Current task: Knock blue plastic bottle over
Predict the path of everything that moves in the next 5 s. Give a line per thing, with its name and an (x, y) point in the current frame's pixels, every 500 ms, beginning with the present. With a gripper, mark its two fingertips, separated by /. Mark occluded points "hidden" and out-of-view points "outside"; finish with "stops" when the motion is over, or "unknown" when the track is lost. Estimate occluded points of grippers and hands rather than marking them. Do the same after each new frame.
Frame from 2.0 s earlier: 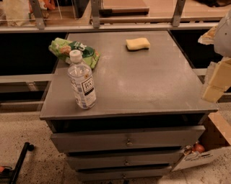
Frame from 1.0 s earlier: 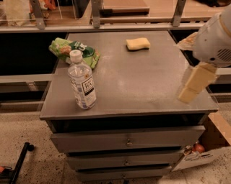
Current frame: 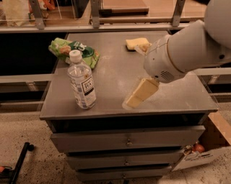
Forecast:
robot gripper with yellow fingers: (126, 106)/(136, 49) (123, 107)/(133, 51) (113, 112)/(125, 61) (103, 115)/(118, 69) (95, 114)/(111, 70) (89, 111)/(104, 69) (85, 110)/(98, 70) (84, 110)/(94, 75) (81, 105)/(90, 80) (81, 102)/(89, 84) (82, 102)/(90, 85)

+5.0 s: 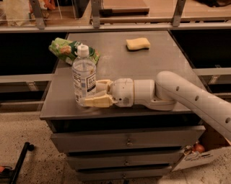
clear plastic tea bottle: (84, 78) (87, 71) (88, 65) (90, 65) (98, 70) (107, 73) (113, 73) (117, 74) (119, 75) (120, 77) (118, 80)
robot gripper with yellow fingers: (82, 102)/(90, 85) (86, 95)/(95, 76) (91, 89)/(98, 70) (99, 86)/(102, 69) (111, 87)/(111, 70) (123, 86)/(120, 69) (131, 84)/(127, 68) (134, 85)/(130, 68) (137, 85)/(133, 69) (138, 86)/(135, 70) (136, 88)/(134, 72)

